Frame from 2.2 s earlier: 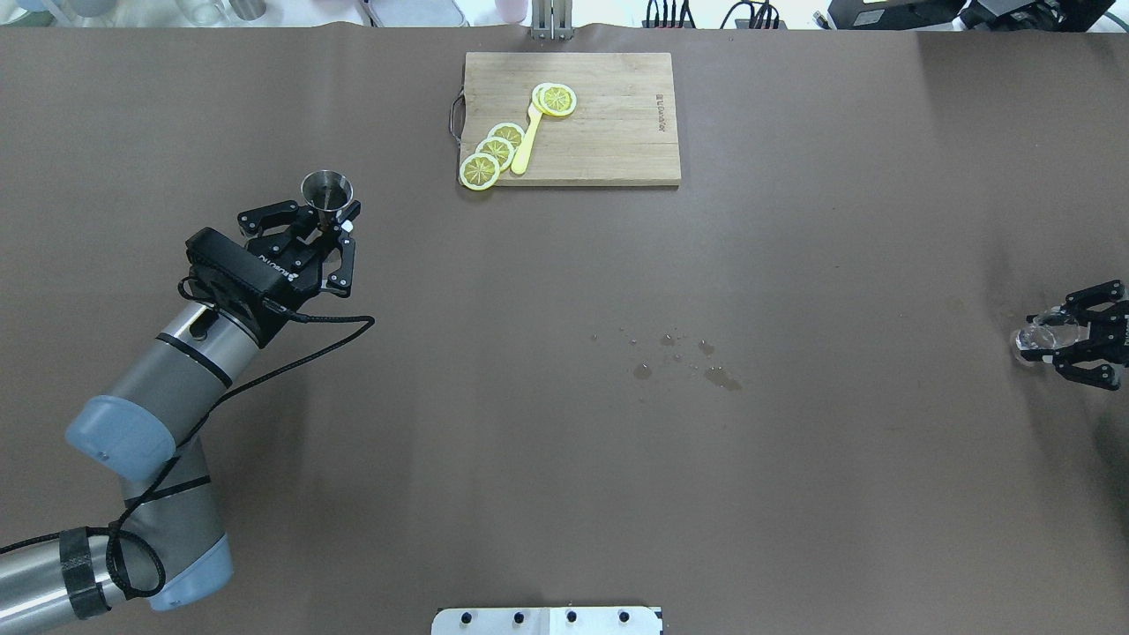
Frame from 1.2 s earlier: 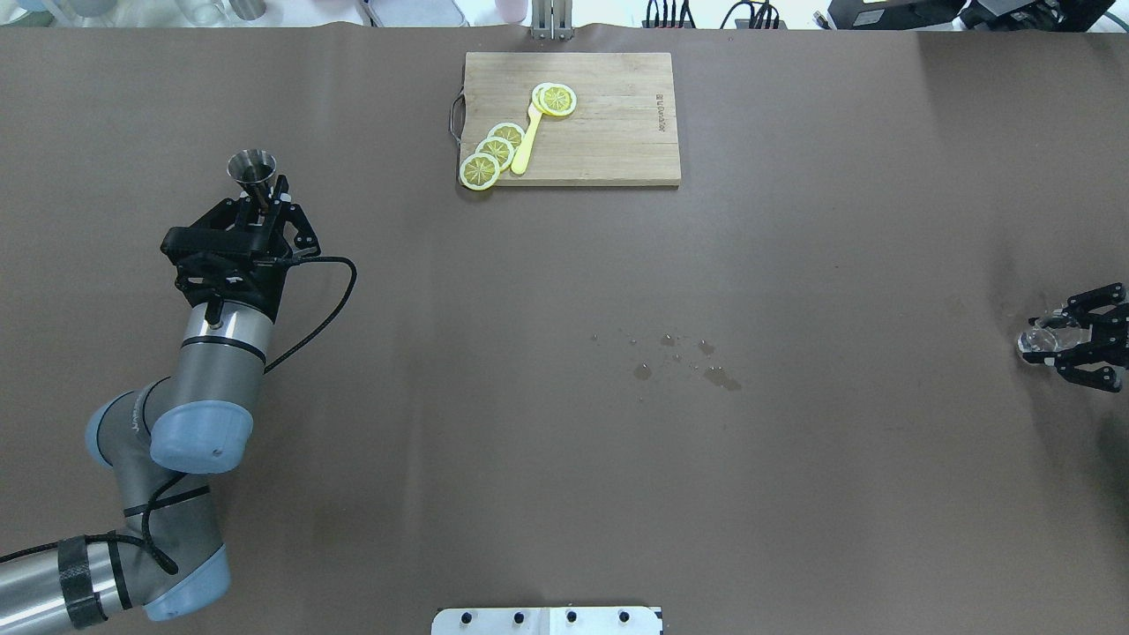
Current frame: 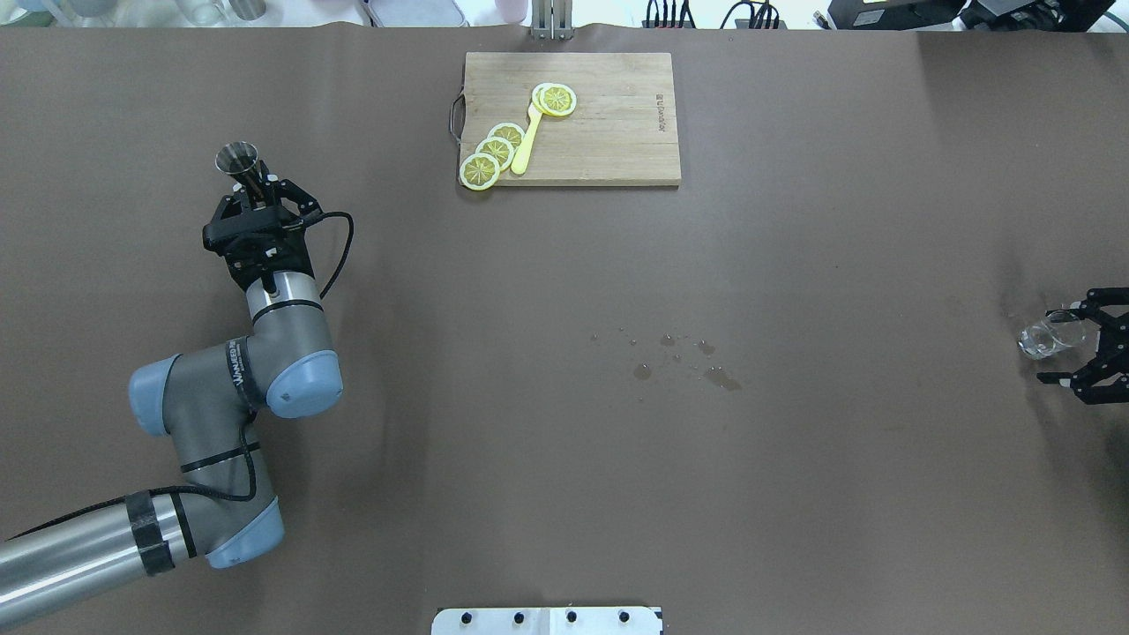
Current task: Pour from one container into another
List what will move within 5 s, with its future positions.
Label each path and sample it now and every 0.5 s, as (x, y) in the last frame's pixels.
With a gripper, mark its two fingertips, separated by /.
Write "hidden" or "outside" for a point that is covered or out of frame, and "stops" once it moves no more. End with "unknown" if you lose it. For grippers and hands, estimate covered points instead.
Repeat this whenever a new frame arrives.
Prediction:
steel jigger: (258, 182) (242, 171) (245, 173) (255, 176) (267, 178) (281, 183) (289, 186) (292, 189) (296, 194) (300, 200) (302, 203)
robot's left gripper: (247, 168)/(261, 164) (229, 158)/(242, 153) (234, 163)/(247, 158) (244, 164)/(257, 159) (258, 167)/(270, 162) (274, 173)/(287, 168) (281, 178)/(293, 173) (282, 178)/(296, 172) (279, 179)/(302, 170) (276, 180)/(306, 168) (264, 189)/(323, 167)
robot's right gripper: (1038, 375)/(1047, 319) (1055, 371)/(1065, 314) (1104, 384)/(1117, 331) outside outside outside outside outside outside outside outside

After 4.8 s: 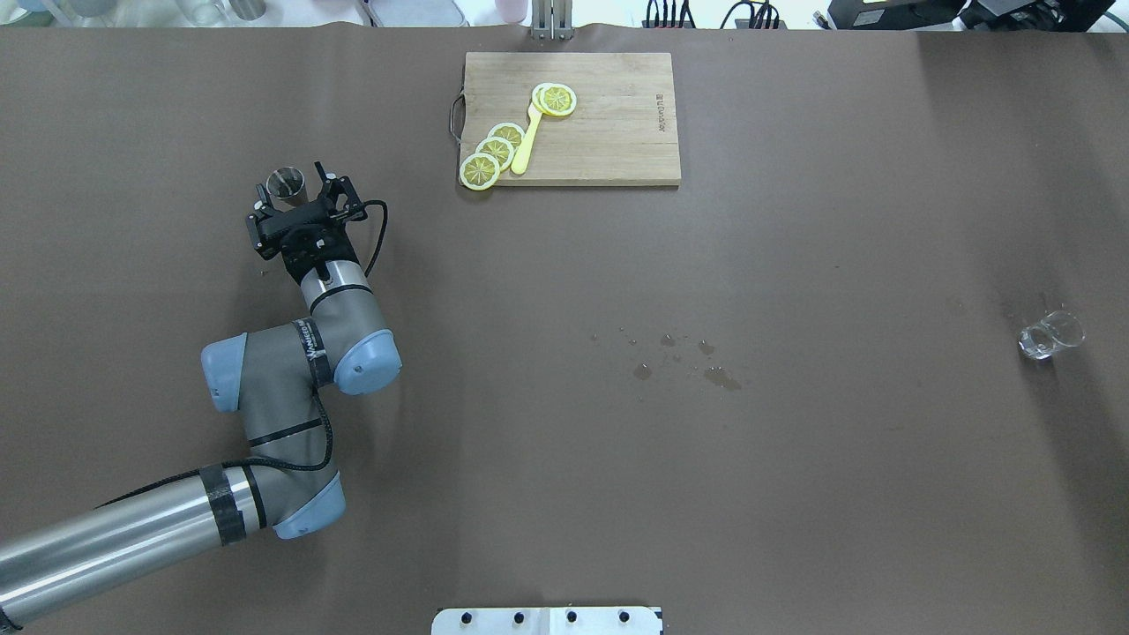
robot's left gripper: (268, 185)/(316, 167) (264, 187)/(325, 165) (267, 182)/(329, 160) (250, 175)/(318, 155) (239, 167)/(313, 153) (273, 177)/(352, 183) (332, 213)/(404, 237) (350, 228)/(415, 265) (315, 198)/(373, 245) (189, 133)/(247, 189) (20, 113)/(78, 164)

